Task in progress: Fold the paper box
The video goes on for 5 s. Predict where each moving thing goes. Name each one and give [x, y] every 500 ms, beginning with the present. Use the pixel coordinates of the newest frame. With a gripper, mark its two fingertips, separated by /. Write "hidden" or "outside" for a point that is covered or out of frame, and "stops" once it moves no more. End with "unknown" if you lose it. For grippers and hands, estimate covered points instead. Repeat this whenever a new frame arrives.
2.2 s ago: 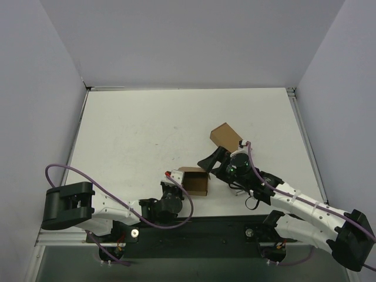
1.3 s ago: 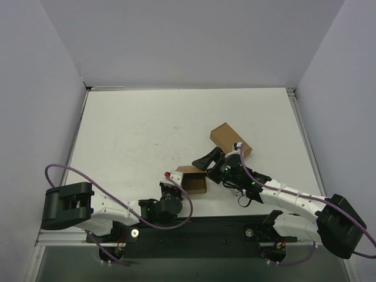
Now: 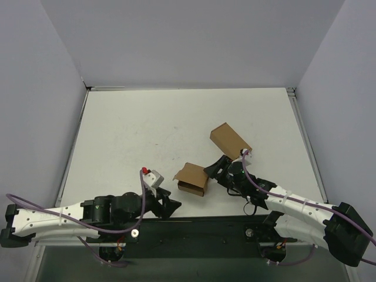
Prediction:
brown paper box with flaps: [192, 179] [192, 179] [190, 182] [189, 185] [188, 186] [190, 181] [193, 176] [195, 171] [193, 173] [193, 172] [195, 168]
robot's left gripper: [171, 192]/[181, 202] [162, 154]/[176, 158] [169, 173]/[181, 176] [167, 179]/[179, 183] [161, 145]/[176, 151] [150, 143]/[163, 146] [151, 144]/[165, 148] [155, 145]/[167, 149] [159, 145]/[170, 151] [162, 147]/[173, 155] [162, 148]/[173, 156]
robot's right gripper: [205, 169]/[214, 175] [205, 171]/[215, 176] [204, 172]/[215, 177] [203, 176]/[219, 180] [195, 178]/[213, 167] [188, 194]/[198, 174] [192, 185]/[198, 171] [192, 182]/[195, 175] [197, 182]/[212, 169] [197, 188]/[213, 178] [196, 183]/[208, 177]

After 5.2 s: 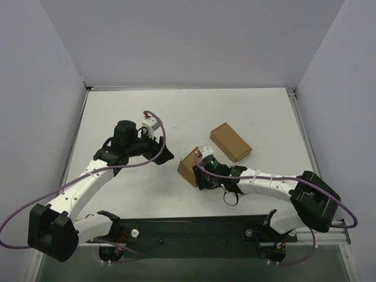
brown paper box with flaps: [195, 166] [199, 168] [200, 168] [201, 168] [201, 167] [209, 158] [199, 158] [193, 159] [193, 159] [193, 159] [194, 156]
robot's left gripper: [162, 148]/[173, 156] [162, 148]/[173, 156] [166, 152]/[177, 161] [164, 156]/[176, 164] [164, 155]/[176, 163] [164, 155]/[176, 163] [164, 156]/[176, 164] [164, 157]/[176, 162] stops
robot's right gripper: [197, 182]/[205, 178] [197, 185]/[199, 184] [201, 175]/[218, 171] [217, 166]/[227, 167] [218, 164]/[222, 165] [223, 161]/[226, 161] [226, 163]/[229, 164] [219, 165]/[229, 167] [210, 162]/[219, 164] [210, 161]/[215, 162] [211, 158]/[215, 159]

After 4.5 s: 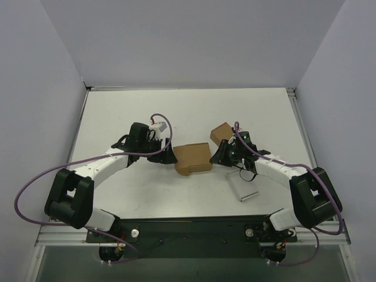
brown paper box with flaps: [193, 159] [194, 155] [206, 149] [213, 147] [213, 147] [213, 147] [211, 148] [203, 153] [195, 161] [190, 167] [191, 170]
robot's left gripper: [165, 158]/[177, 161] [165, 157]/[177, 160] [165, 157]/[177, 159] [167, 157]/[178, 160] [166, 156]/[178, 159] [166, 156]/[178, 159] [166, 156]/[177, 159] [167, 156]/[178, 159] [166, 164]/[177, 168] [180, 181]/[188, 184] [192, 185]/[201, 189]
robot's right gripper: [211, 160]/[215, 162] [212, 158]/[215, 159] [217, 159]/[221, 161] [219, 165]/[224, 167] [224, 164]/[238, 167] [217, 145]/[235, 144] [218, 143]/[225, 141] [211, 146]/[214, 145] [203, 154]/[205, 153] [198, 159]/[200, 157] [193, 165]/[196, 163]

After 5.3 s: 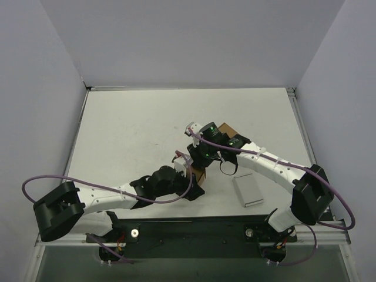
brown paper box with flaps: [192, 170] [191, 171] [190, 172] [190, 173] [190, 173] [190, 173] [192, 174] [192, 175] [192, 176] [194, 176] [196, 177]
robot's left gripper: [195, 185]/[204, 191] [175, 173]/[188, 181] [156, 148]/[171, 159] [167, 153]/[177, 165] [170, 154]/[178, 162] [172, 155]/[177, 161] [178, 160]/[178, 161] [179, 159]/[179, 159] [178, 164]/[178, 164] [180, 165]/[180, 165] [182, 167]/[182, 167]
robot's right gripper: [192, 166]/[195, 164] [189, 167]/[202, 156] [205, 168]/[220, 163] [203, 176]/[217, 173] [201, 171]/[212, 169] [202, 171]/[211, 170] [203, 172]/[208, 171] [205, 169]/[208, 168] [205, 168]/[208, 167] [207, 168]/[210, 167] [210, 168]/[213, 168]

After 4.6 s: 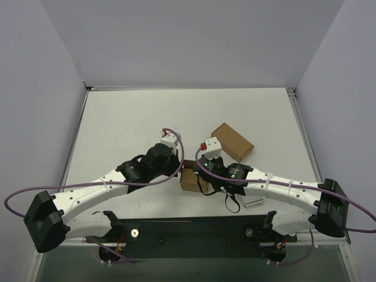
brown paper box with flaps: [194, 176] [196, 177] [197, 178] [198, 178] [199, 178] [199, 179] [198, 180] [198, 180] [198, 181] [197, 182] [197, 184]
robot's left gripper: [181, 166]/[181, 166] [182, 167]/[182, 167] [183, 168]/[183, 168] [184, 168]/[184, 168] [185, 168]/[185, 168] [186, 170]/[186, 170] [186, 170]/[186, 170] [185, 170]/[185, 170] [185, 171]/[185, 171] [185, 172]/[185, 172] [183, 176]/[183, 176]

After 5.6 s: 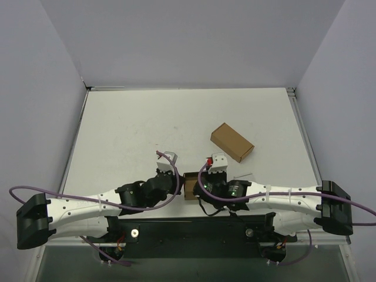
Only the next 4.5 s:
brown paper box with flaps: [197, 186] [198, 188] [198, 189] [199, 190] [199, 189] [199, 189] [200, 190] [201, 194] stops
robot's left gripper: [185, 179]/[185, 179] [185, 183]/[185, 183] [184, 185]/[184, 185] [184, 185]/[184, 185] [185, 185]/[185, 185] [185, 185]/[185, 185] [185, 186]/[185, 186] [176, 191]/[187, 198] [175, 193]/[186, 199] [175, 186]/[186, 187]
robot's right gripper: [210, 175]/[213, 175] [211, 179]/[214, 178] [206, 189]/[223, 186] [204, 181]/[222, 181] [204, 182]/[220, 184] [206, 178]/[221, 181] [207, 180]/[219, 182] [209, 180]/[219, 183] stops

